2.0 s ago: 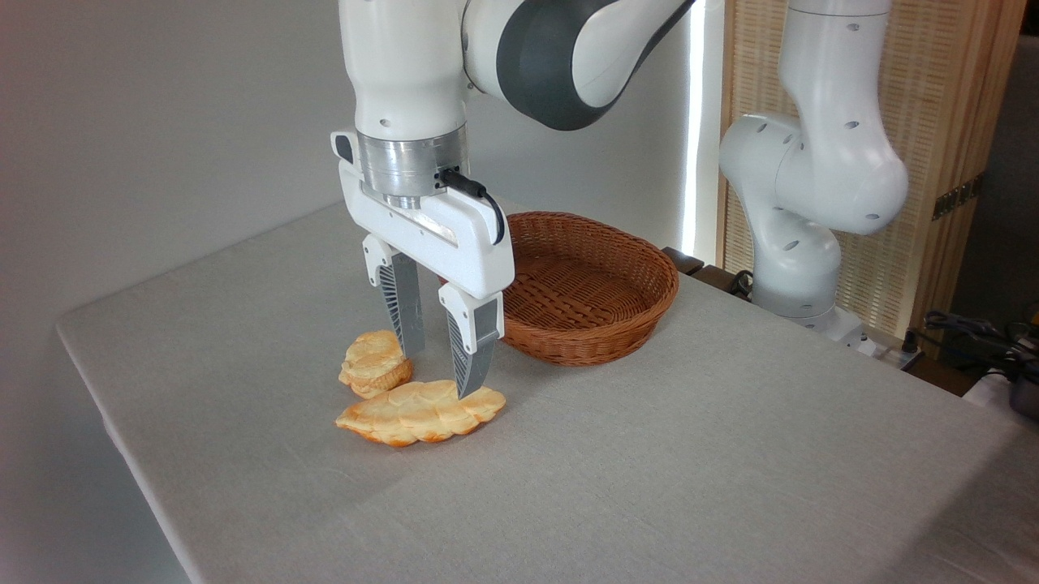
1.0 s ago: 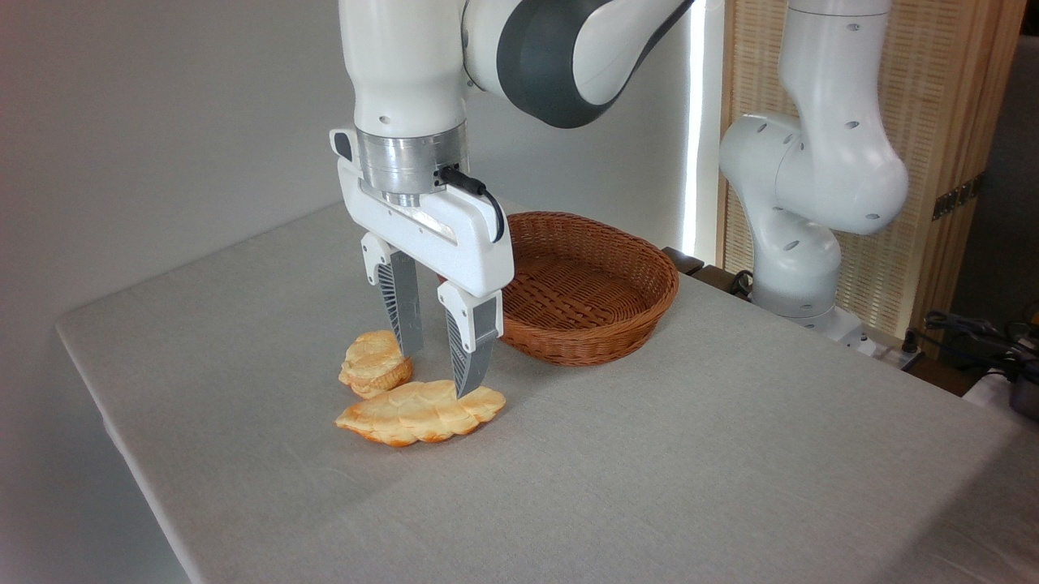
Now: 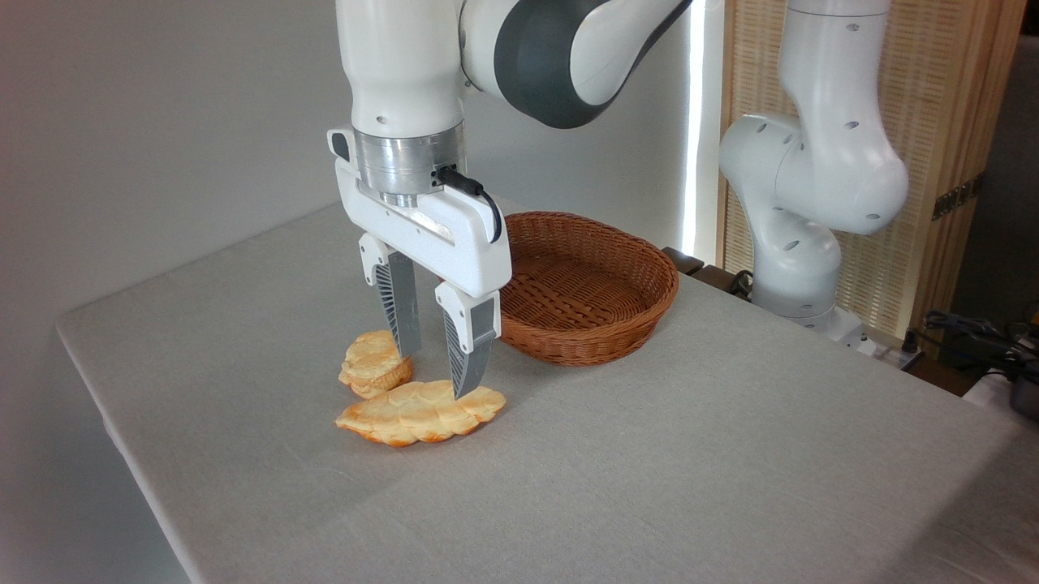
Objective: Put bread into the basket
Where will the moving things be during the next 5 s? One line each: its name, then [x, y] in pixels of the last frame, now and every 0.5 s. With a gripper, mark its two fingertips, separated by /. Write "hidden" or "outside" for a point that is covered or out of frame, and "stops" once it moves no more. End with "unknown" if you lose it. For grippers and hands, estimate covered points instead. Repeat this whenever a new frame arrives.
small round bread roll: [375, 365] [375, 365] [375, 365] [375, 365] [376, 365] [377, 365] [378, 366] [377, 365] [374, 363] [372, 361] [414, 309]
robot gripper: [407, 359]/[458, 399] [404, 356]/[454, 397] [398, 347]/[445, 389] [376, 323]/[412, 365] [365, 331]/[392, 372] [357, 339]/[377, 379] [362, 347]/[378, 384] [363, 349]/[375, 380] [363, 350]/[371, 374] [362, 350]/[368, 368] [404, 303]/[411, 316]

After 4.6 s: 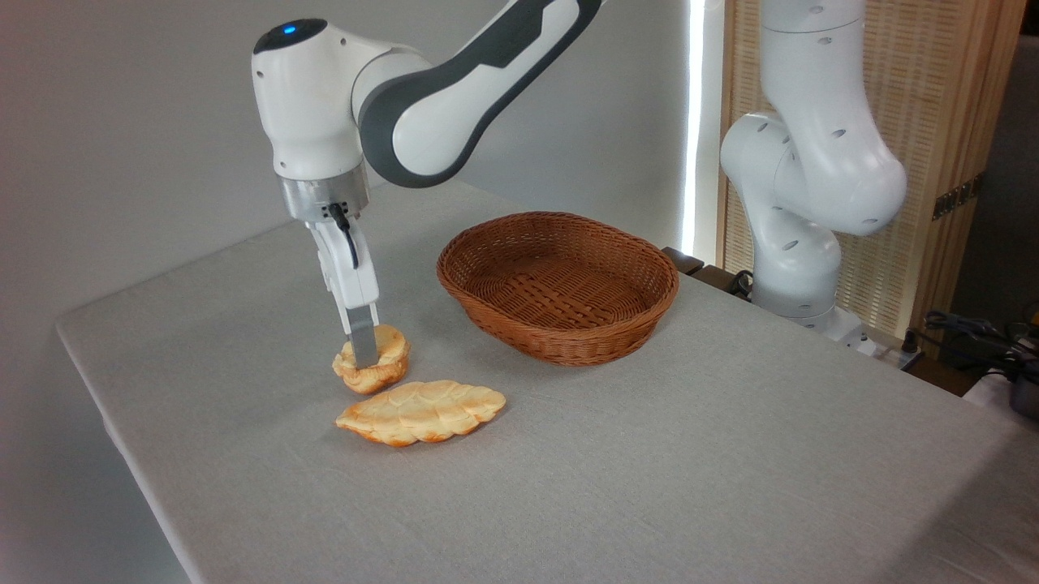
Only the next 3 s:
small round bread roll: [372, 360] [425, 296] [478, 232] [495, 221] [516, 235] [528, 249] [525, 260]
robot gripper: [362, 350]/[367, 367] [414, 291]/[422, 304] [467, 231]/[476, 241] [485, 222]/[496, 232] [479, 222]/[501, 238] [441, 252]/[476, 278] [387, 307]/[432, 340]

